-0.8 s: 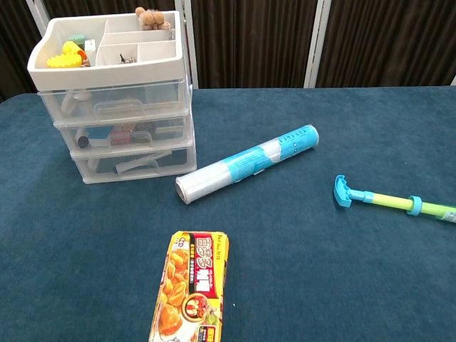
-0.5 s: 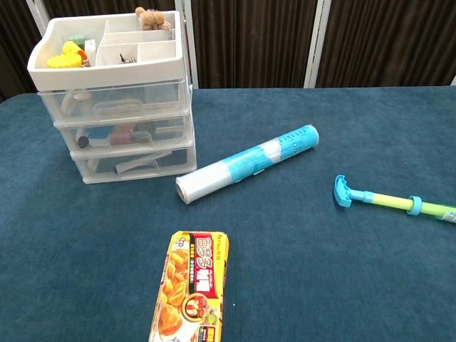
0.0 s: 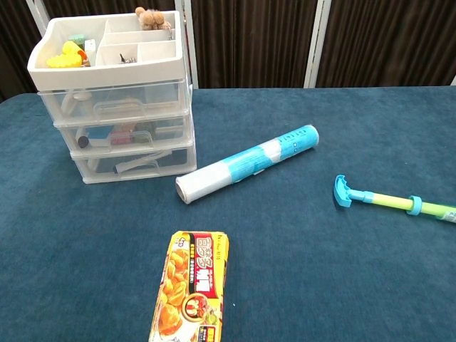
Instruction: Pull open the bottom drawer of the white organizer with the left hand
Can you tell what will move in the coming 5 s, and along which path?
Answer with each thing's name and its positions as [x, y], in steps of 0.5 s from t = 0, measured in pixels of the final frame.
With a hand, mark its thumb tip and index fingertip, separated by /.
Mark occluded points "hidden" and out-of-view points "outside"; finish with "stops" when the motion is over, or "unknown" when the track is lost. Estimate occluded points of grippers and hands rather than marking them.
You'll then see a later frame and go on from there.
clear plastic bottom drawer: [135, 155] [135, 155] [135, 155] [135, 155] [135, 155] [135, 155] [135, 155] [135, 155] [135, 155] [135, 161] [134, 165]
white marker with blue cap: [149, 159] [149, 159] [149, 159] [149, 159] [149, 159] [149, 159] [149, 159] [149, 159] [149, 159] [150, 165] [150, 168]
left robot hand: outside outside [99, 167]/[97, 200] [131, 173]/[135, 199] [138, 172]/[146, 194] [142, 170]/[148, 190] [144, 172]/[153, 191] [146, 172]/[158, 189] [155, 173]/[163, 187] [159, 184]/[160, 197] [151, 187]/[146, 204]

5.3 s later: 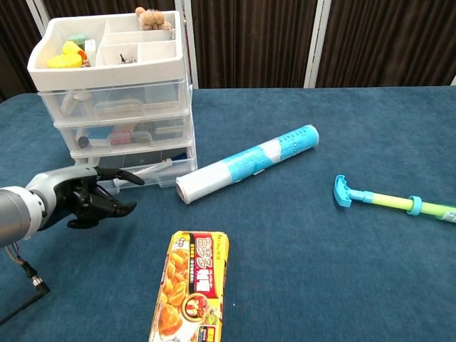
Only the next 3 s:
clear plastic bottom drawer: [134, 165] [134, 165] [134, 167] [134, 175] [133, 188] [132, 195] [132, 197]
white marker with blue cap: [150, 168] [150, 168] [151, 170] [151, 179] [149, 193] [148, 199] [147, 200]
plastic food wrap roll: [248, 163] [248, 163] [248, 164] [251, 168] [261, 176] [266, 180] [266, 180]
left robot hand: [143, 183]/[135, 204] [132, 150]/[123, 174] [121, 171]/[114, 195] [119, 185]/[110, 206] [118, 199]/[105, 216] [109, 185]/[97, 223] [87, 141]/[62, 203]

